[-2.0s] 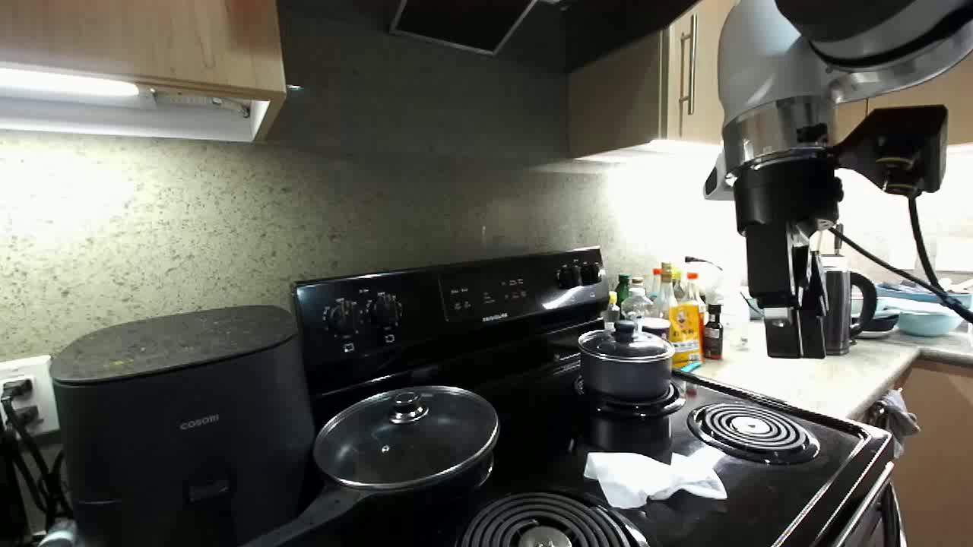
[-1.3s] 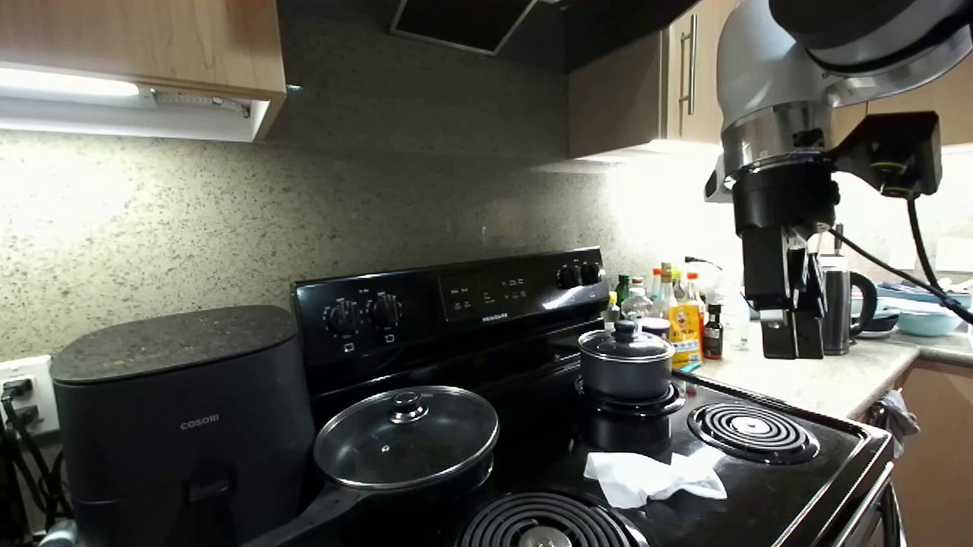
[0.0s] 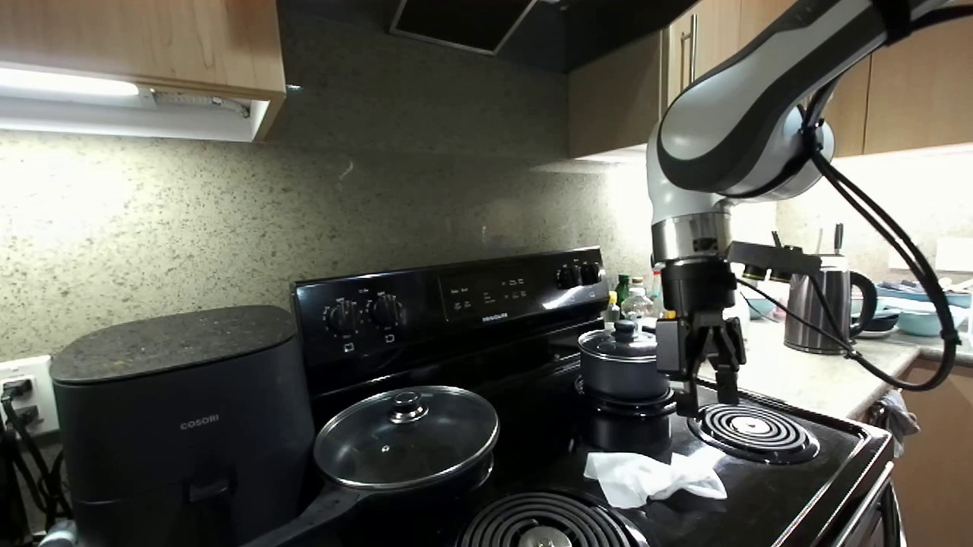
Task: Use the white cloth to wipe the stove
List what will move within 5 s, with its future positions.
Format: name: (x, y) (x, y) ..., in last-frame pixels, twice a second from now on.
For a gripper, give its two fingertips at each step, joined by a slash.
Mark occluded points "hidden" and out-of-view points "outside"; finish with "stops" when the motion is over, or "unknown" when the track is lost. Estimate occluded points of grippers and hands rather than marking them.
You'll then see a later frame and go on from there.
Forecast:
white cloth: (654, 477) (654, 477) (654, 477) (654, 477) (654, 477) (654, 477) (654, 477) (654, 477) (654, 477) (669, 473) (703, 464)
gripper: (729, 405)/(690, 417) (691, 420)/(655, 438) (687, 428)/(652, 447) (699, 448)/(663, 468) (686, 460)/(653, 484) (657, 445)/(626, 469) (654, 469)/(636, 483) (664, 460)/(634, 483) (665, 463)/(635, 486) (660, 476)/(647, 487) (685, 471)/(685, 472)

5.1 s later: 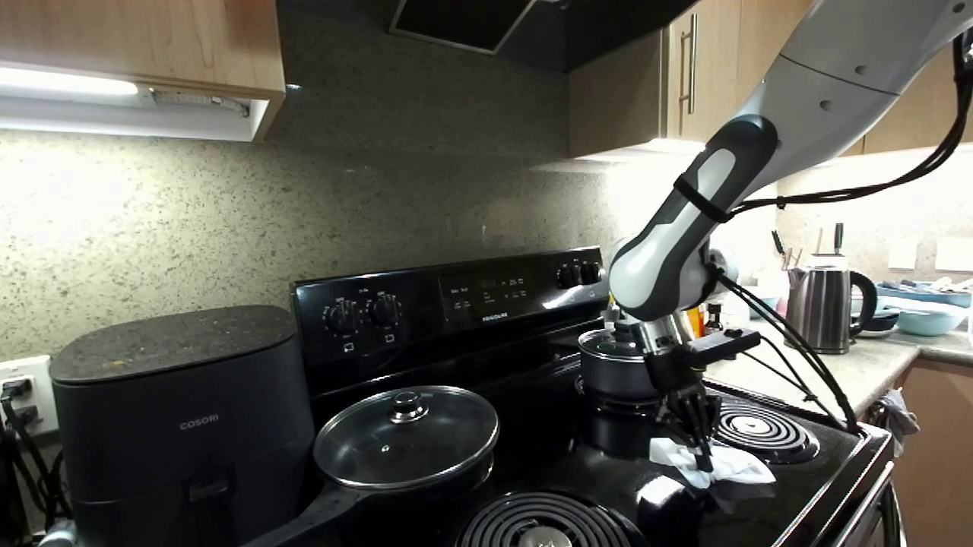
white cloth: (711, 462) (754, 469) (777, 463) (810, 462) (820, 458) (824, 453) (830, 446) (836, 437) (843, 428) (809, 417) (771, 406)
gripper: (707, 470)/(707, 471) (749, 477)/(749, 477) (775, 471)/(774, 472) (819, 470)/(818, 470) (813, 471)/(813, 471) (817, 465)/(816, 465) (832, 450)/(831, 450) (839, 438)/(838, 438) (851, 434)/(850, 434) (780, 416)/(779, 416) (763, 410)/(763, 409)

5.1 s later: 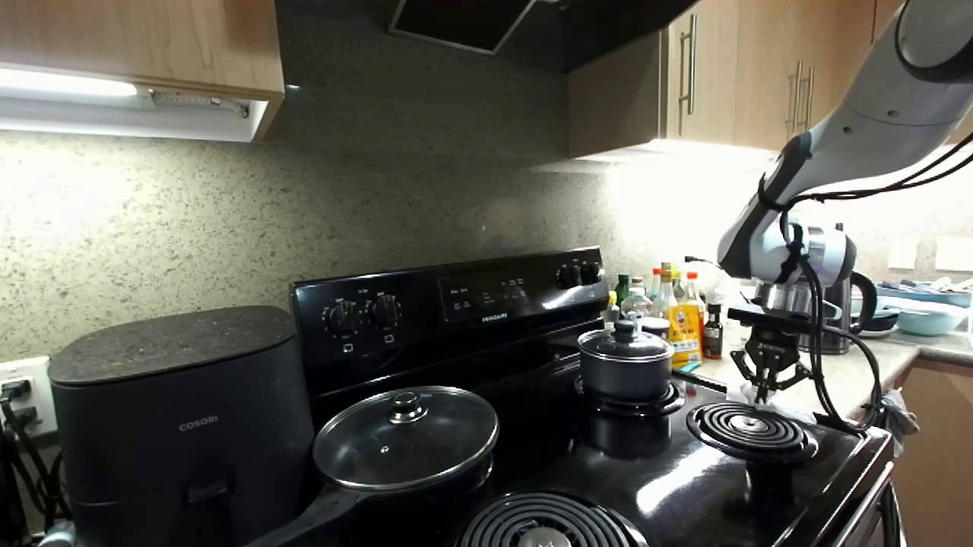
white cloth: (766, 404) (728, 396) (717, 397) (709, 398) (690, 407) (692, 417) (699, 427) (685, 437) (678, 444) (651, 455) (625, 466)
gripper: (762, 409)/(762, 409) (727, 403)/(726, 403) (716, 406)/(716, 405) (705, 408)/(705, 408) (684, 420)/(684, 420) (691, 433)/(690, 433) (693, 435)/(692, 435) (675, 446)/(674, 447) (668, 450)/(667, 451) (638, 462)/(638, 463) (599, 483)/(599, 483)

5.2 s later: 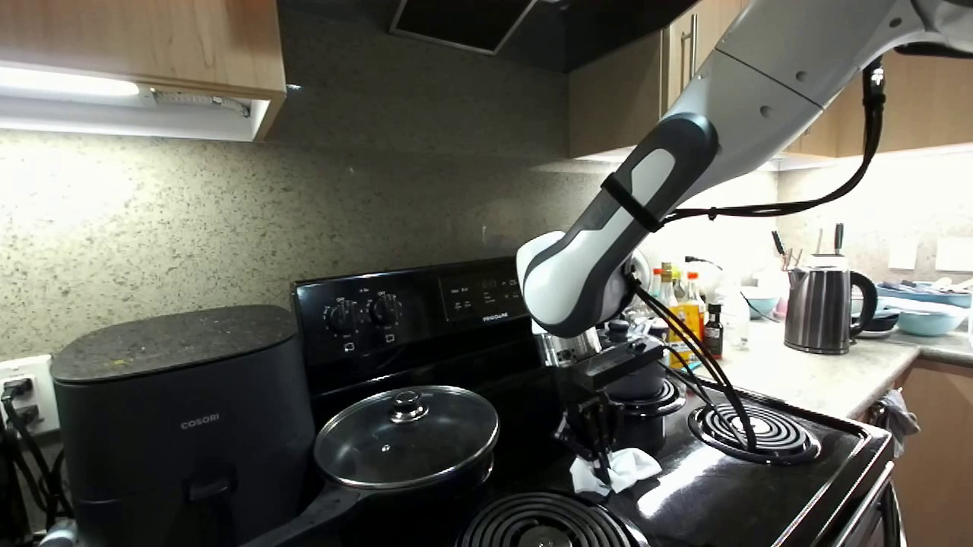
white cloth: (614, 471) (674, 467) (682, 469) (708, 486) (715, 501) (706, 518) (698, 533) (706, 540) (730, 540) (763, 523) (776, 513)
gripper: (606, 481)/(605, 481) (667, 476)/(667, 476) (670, 477)/(669, 477) (699, 496)/(698, 496) (710, 510)/(710, 511) (696, 535)/(695, 535) outside outside outside (757, 541)/(757, 541) (771, 526)/(770, 526)

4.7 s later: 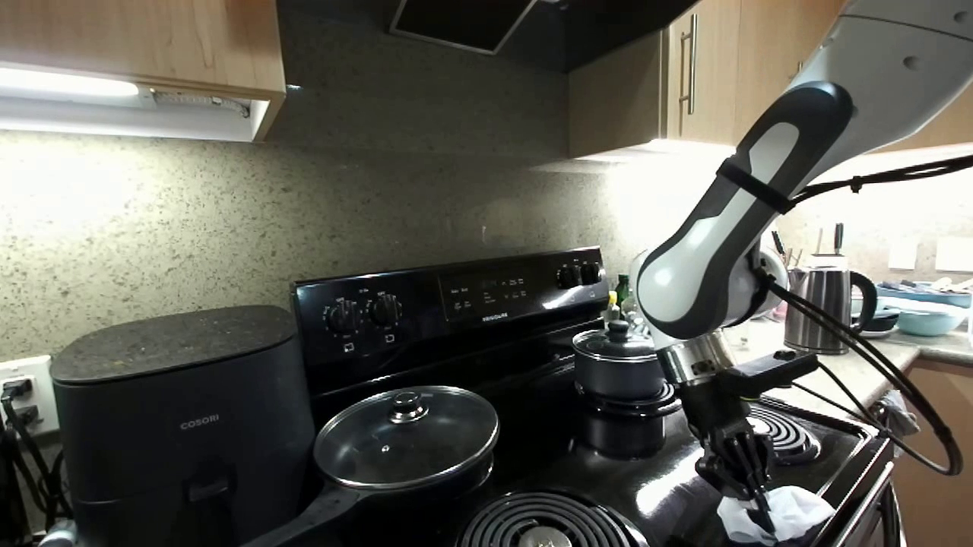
white cloth: (775, 515) (777, 512) (773, 487) (740, 470) (697, 450) (682, 434) (693, 424) (708, 414) (712, 405) (713, 397) (708, 392)
gripper: (768, 531)/(767, 531) (770, 526)/(770, 526) (761, 499)/(760, 499) (743, 481)/(742, 481) (677, 453)/(676, 453) (668, 442)/(667, 442) (696, 426)/(696, 426) (707, 415)/(707, 415) (726, 409)/(725, 409) (716, 398)/(716, 398) (709, 389)/(708, 389)

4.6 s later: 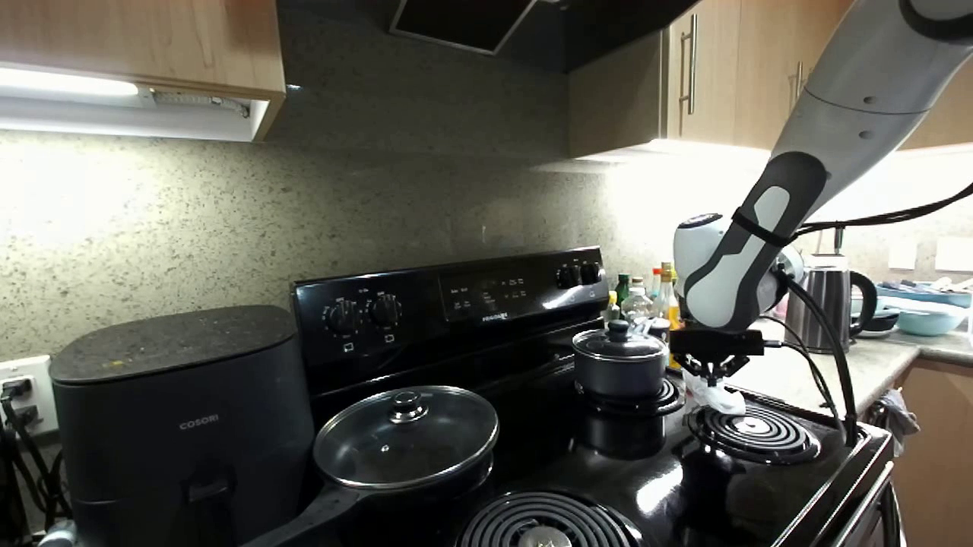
white cloth: (713, 395) (707, 392) (705, 400) (699, 413) (681, 425) (664, 436) (656, 443) (648, 450) (638, 453) (611, 427) (610, 420)
gripper: (714, 392)/(713, 392) (707, 393)/(707, 393) (703, 405)/(703, 405) (701, 413)/(701, 413) (666, 427)/(666, 427) (662, 432)/(661, 432) (640, 450)/(640, 450) (649, 458)/(648, 458) (652, 447)/(635, 454) (644, 405)/(607, 418) (655, 388)/(613, 405)

